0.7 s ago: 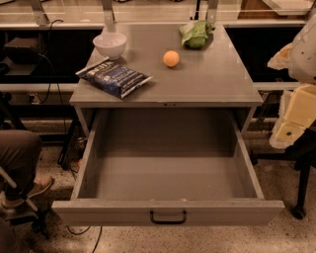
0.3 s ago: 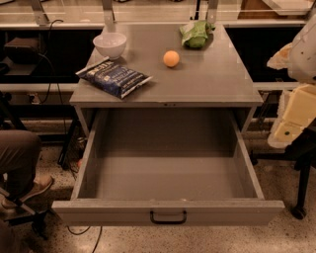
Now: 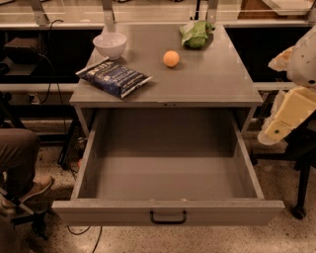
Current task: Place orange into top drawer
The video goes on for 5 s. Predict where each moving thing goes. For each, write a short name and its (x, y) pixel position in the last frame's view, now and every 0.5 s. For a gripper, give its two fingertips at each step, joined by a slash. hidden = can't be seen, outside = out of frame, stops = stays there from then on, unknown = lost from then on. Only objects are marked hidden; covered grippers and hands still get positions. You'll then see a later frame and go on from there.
orange: (171, 59) (171, 59) (171, 59) (171, 59) (171, 59) (171, 59) (171, 59) (171, 59) (169, 59) (169, 60) (180, 62)
robot gripper: (263, 140)/(270, 66) (222, 98)/(248, 50) (208, 83)/(242, 42) (203, 78)/(236, 37) (188, 66)/(216, 30) (172, 59)/(204, 32) (163, 60)/(192, 36) (158, 62)/(181, 42) (158, 61)/(171, 49) (158, 61)/(164, 55) (169, 63)/(175, 57)

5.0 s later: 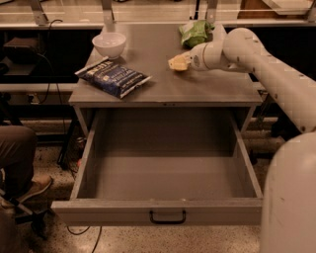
orange: (180, 62) (209, 64) (223, 73) (227, 84) (225, 93) (217, 113) (209, 132) (196, 146) (174, 149) (155, 151) (146, 149)
robot gripper: (169, 63)/(175, 57) (196, 66)/(203, 59) (210, 74)/(217, 67) (213, 85)/(220, 78) (211, 96)/(218, 88) (204, 116)/(211, 107) (196, 136)/(204, 126) (184, 150)/(192, 140) (162, 152)/(170, 144) (143, 153)/(150, 145) (135, 152)/(142, 144)

